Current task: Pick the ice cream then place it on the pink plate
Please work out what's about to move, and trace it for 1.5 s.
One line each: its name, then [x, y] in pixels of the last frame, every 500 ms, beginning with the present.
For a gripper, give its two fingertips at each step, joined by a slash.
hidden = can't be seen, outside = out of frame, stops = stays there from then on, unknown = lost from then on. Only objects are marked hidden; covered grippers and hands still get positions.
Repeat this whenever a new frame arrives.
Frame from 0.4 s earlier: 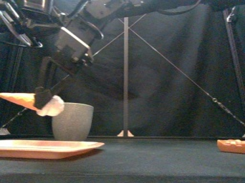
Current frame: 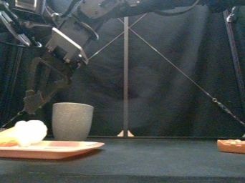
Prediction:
toy ice cream cone: [22, 134] [16, 133] [18, 133] [16, 133]
right gripper: [26, 111]/[33, 113] [61, 62]/[68, 67] [117, 36]/[117, 45] [171, 10]/[172, 12]

